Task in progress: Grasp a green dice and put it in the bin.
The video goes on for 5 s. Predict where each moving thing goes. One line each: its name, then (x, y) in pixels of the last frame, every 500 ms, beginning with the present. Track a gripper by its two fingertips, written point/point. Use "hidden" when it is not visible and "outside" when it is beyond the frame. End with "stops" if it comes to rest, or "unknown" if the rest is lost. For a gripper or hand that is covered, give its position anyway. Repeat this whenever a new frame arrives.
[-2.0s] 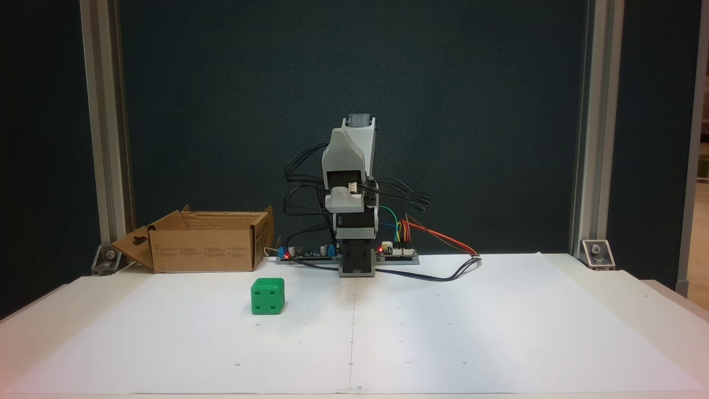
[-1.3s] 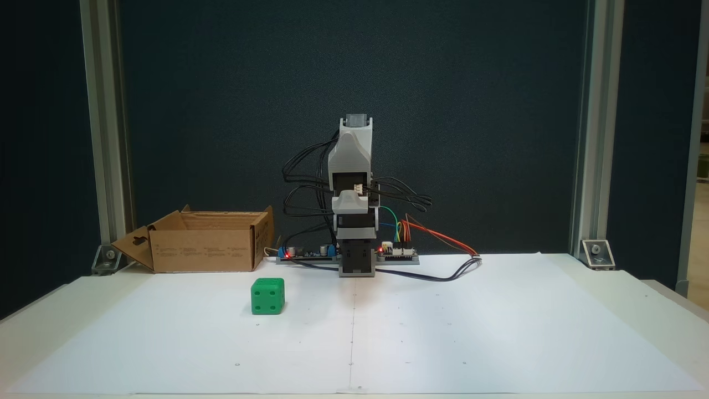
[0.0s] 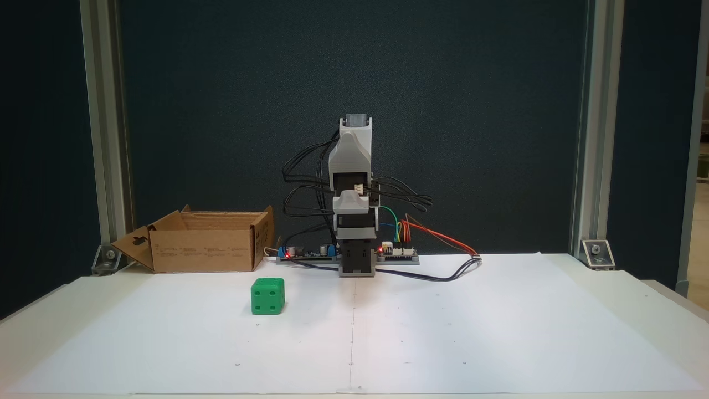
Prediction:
gripper: (354, 135)/(356, 180) (361, 156)/(363, 204) (329, 155)/(334, 202) (276, 193)/(300, 215) (299, 202)/(321, 203) (273, 230)/(292, 222) (268, 246)/(281, 236) (268, 259)/(280, 245) (263, 283)/(276, 270) (259, 298)/(272, 283) (259, 313)/(272, 296)

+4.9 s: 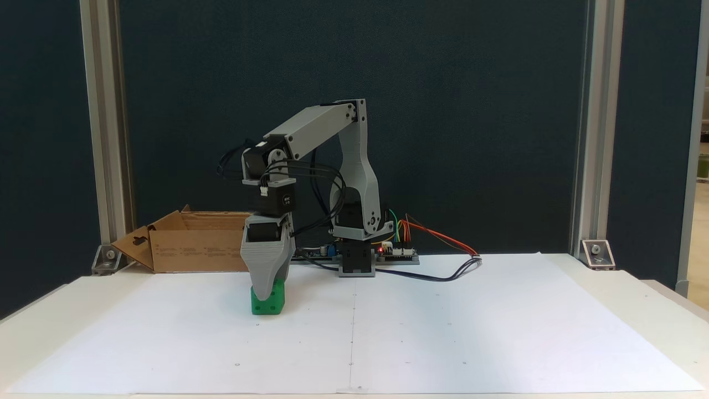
green dice: (268, 296) (268, 296) (268, 296) (268, 296) (257, 247) (245, 198) (227, 176) hidden hidden hidden hidden
gripper: (260, 309)/(273, 293) (256, 323)/(270, 305) (252, 327)/(266, 311) (248, 329)/(263, 314) (268, 317)/(273, 310) (248, 205)/(259, 206) (198, 180)/(217, 185) (172, 210)/(205, 216) (116, 111)/(150, 146) (314, 166)/(324, 197) (365, 179)/(365, 220)

